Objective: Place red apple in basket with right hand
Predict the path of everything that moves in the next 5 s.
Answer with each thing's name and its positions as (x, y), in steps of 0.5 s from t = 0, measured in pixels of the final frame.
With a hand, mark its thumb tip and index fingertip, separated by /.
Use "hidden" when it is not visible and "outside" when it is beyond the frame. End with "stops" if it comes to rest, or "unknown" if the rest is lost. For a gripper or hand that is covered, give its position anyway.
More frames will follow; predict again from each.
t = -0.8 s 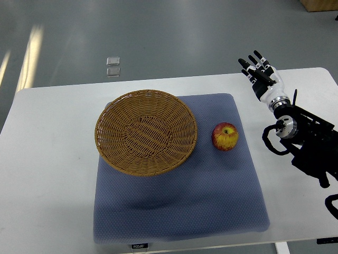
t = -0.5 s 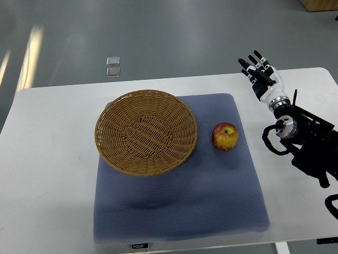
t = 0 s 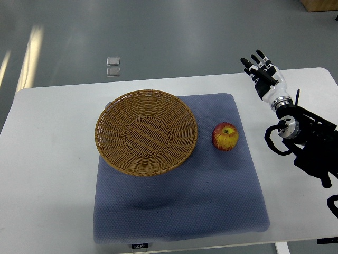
red apple: (225, 137) (225, 137) (225, 137) (225, 137) (225, 137) (225, 137) (225, 137) (225, 137) (223, 122) (199, 103) (164, 119)
five-fingered robot hand: (277, 82)/(258, 51) (261, 90)/(239, 58) (245, 99)/(219, 66) (229, 107)/(200, 74) (233, 135)/(203, 107) (237, 149)/(207, 123) (231, 151)/(205, 130) (227, 151)/(206, 135) (223, 136)/(205, 122) (200, 117)/(180, 104) (166, 133)/(144, 121)

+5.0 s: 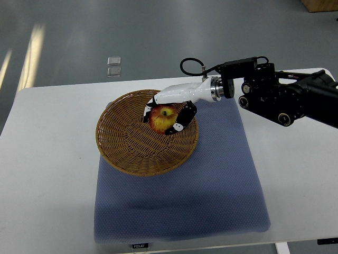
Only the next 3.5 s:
red apple: (164, 119) (159, 127) (156, 134) stops
five-fingered robot hand: (166, 133)/(144, 121) (161, 141)/(138, 128) (158, 148)/(134, 134) (158, 139)/(129, 117) (155, 116)/(133, 81) (159, 90)/(156, 48) (208, 88)/(199, 48) (257, 85)/(242, 49)

